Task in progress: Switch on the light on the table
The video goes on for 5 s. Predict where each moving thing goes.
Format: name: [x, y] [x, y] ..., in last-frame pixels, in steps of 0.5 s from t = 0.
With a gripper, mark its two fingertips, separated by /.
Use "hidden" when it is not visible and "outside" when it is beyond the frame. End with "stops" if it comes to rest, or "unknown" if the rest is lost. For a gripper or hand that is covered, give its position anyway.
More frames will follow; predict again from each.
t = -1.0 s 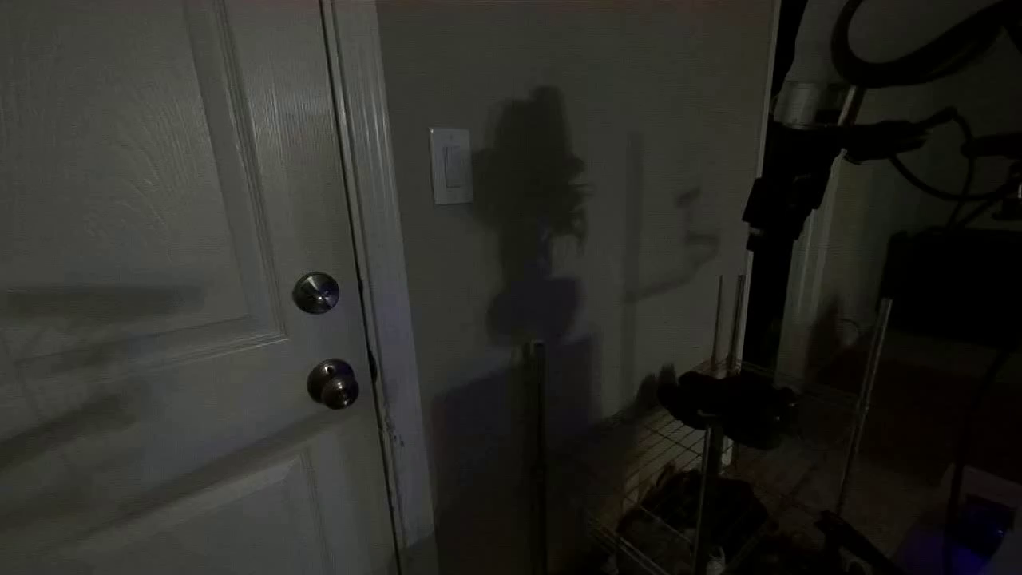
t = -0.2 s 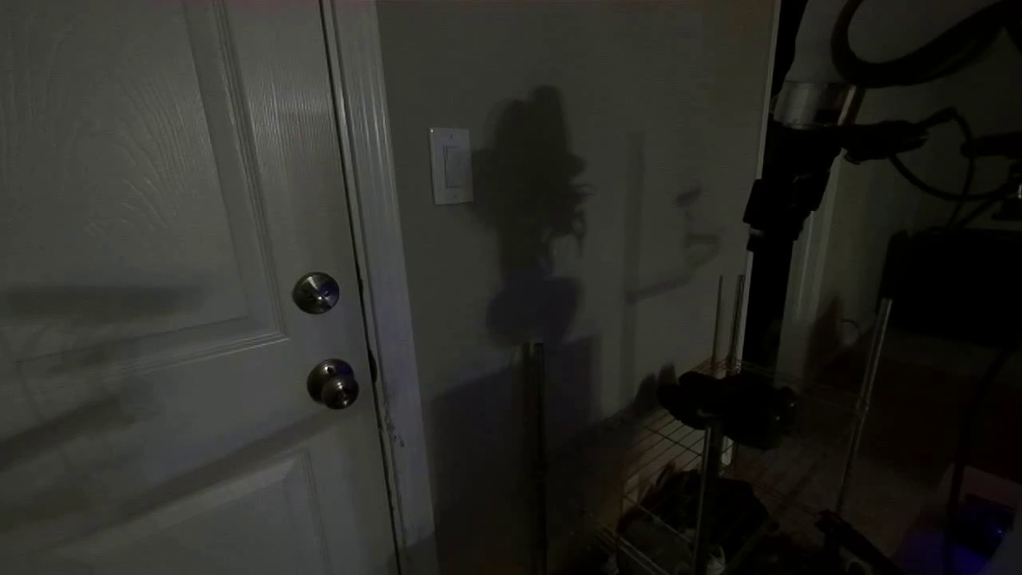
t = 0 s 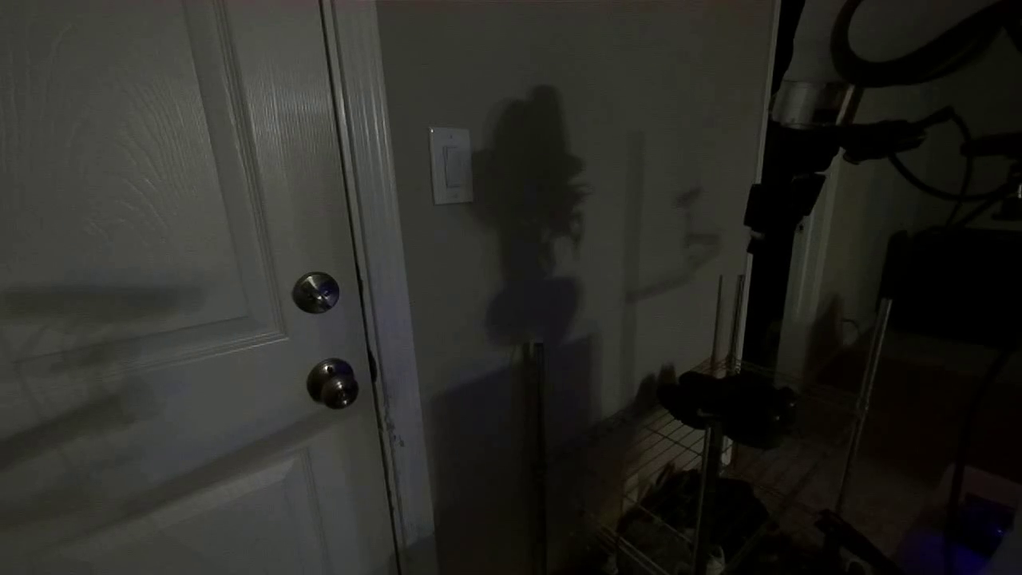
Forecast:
gripper: [782, 243]/[756, 253] [715, 241]/[707, 244] [643, 216]/[643, 216] [610, 196]/[610, 196] [611, 196]/[611, 196] [589, 198]/[589, 198] [541, 187]/[541, 187] [508, 168]/[508, 168] [484, 147]/[483, 147] [468, 149]/[468, 149] [465, 158]/[465, 158]

